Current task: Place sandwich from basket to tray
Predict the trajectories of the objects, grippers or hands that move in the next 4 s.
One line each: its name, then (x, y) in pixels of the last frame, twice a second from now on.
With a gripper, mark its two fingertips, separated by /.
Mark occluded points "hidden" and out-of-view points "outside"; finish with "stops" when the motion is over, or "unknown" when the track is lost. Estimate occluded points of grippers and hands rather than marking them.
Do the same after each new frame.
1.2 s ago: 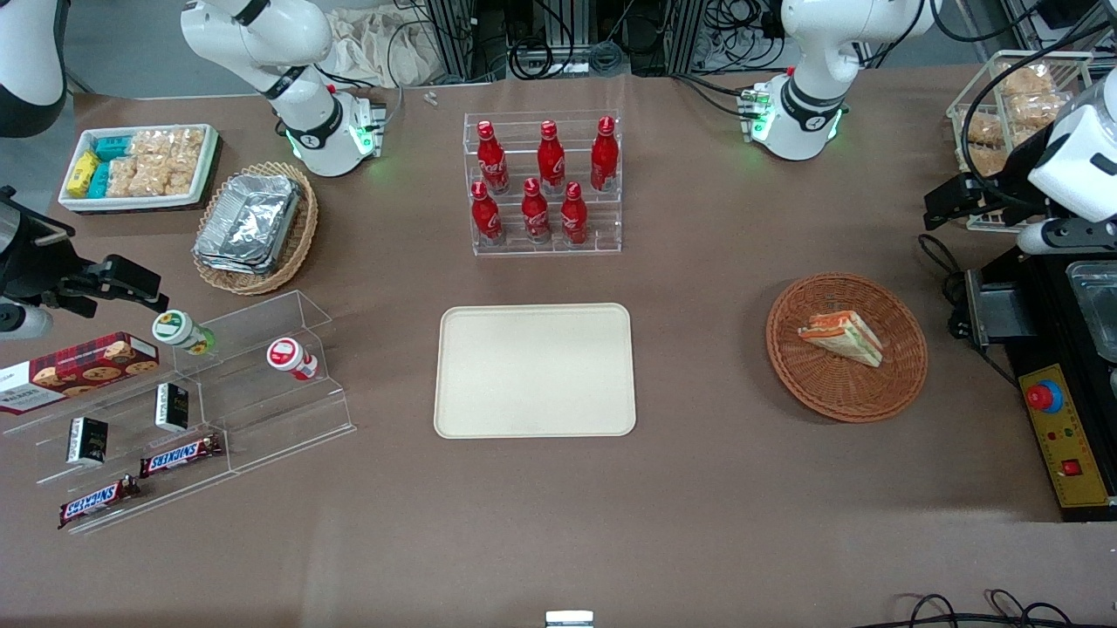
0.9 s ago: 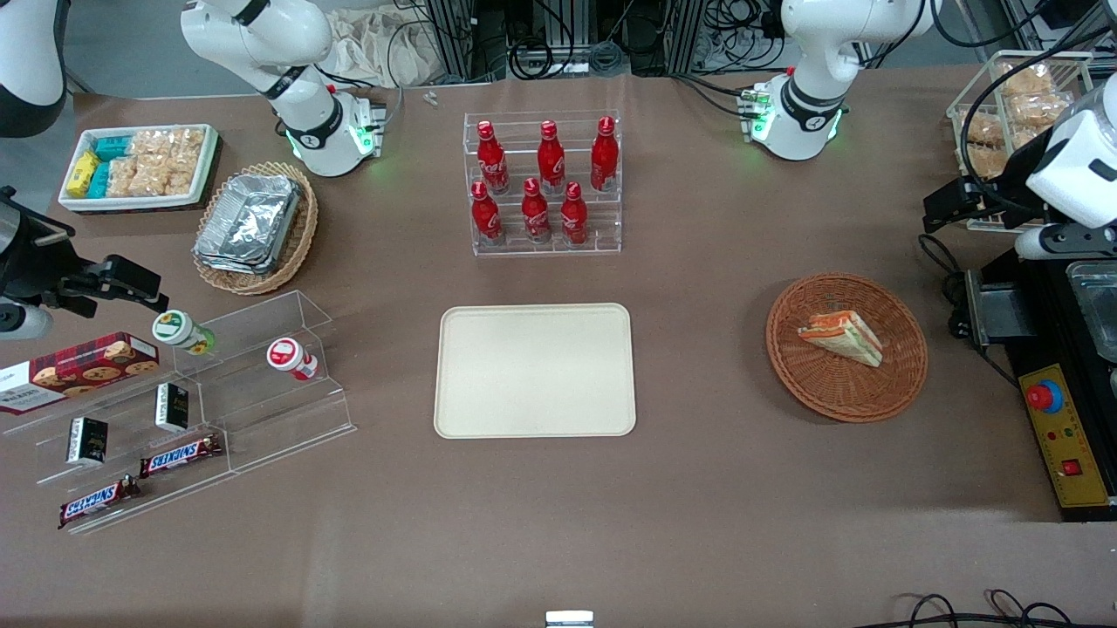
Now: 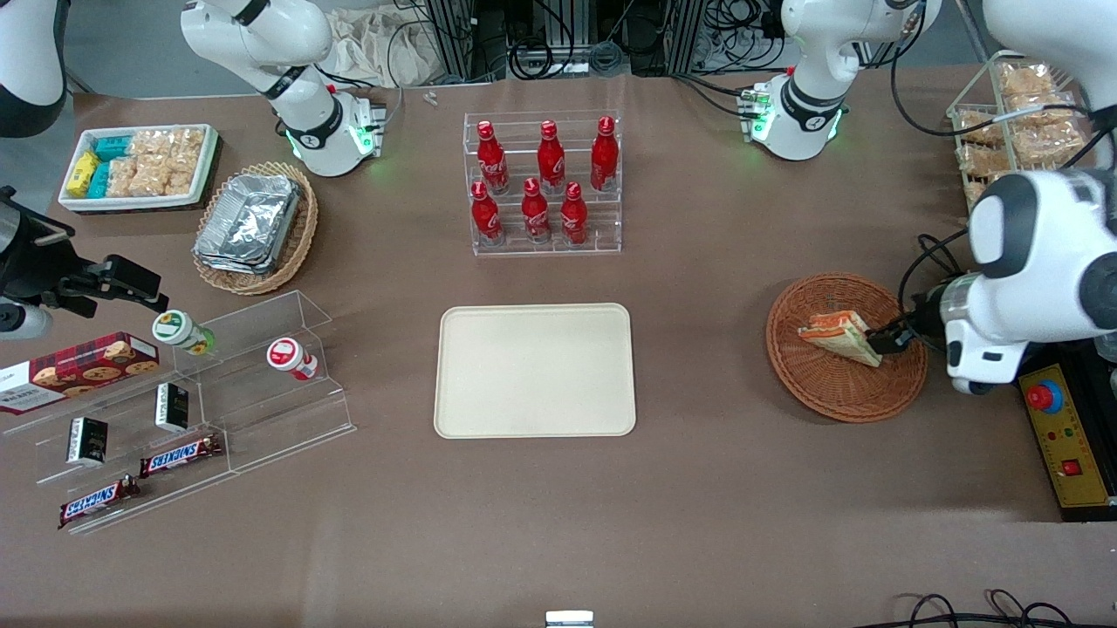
triangular sandwich: (845, 337) (845, 337) (845, 337) (853, 310) (821, 299) (678, 337) (613, 360) stops
gripper: (872, 337)/(914, 303) (846, 355)/(869, 314) (835, 356)/(849, 328) (884, 313)/(894, 302) (806, 289)/(817, 285) (641, 315)/(652, 315) (604, 349)/(612, 350) (584, 355)/(622, 358) (636, 335)/(693, 336)

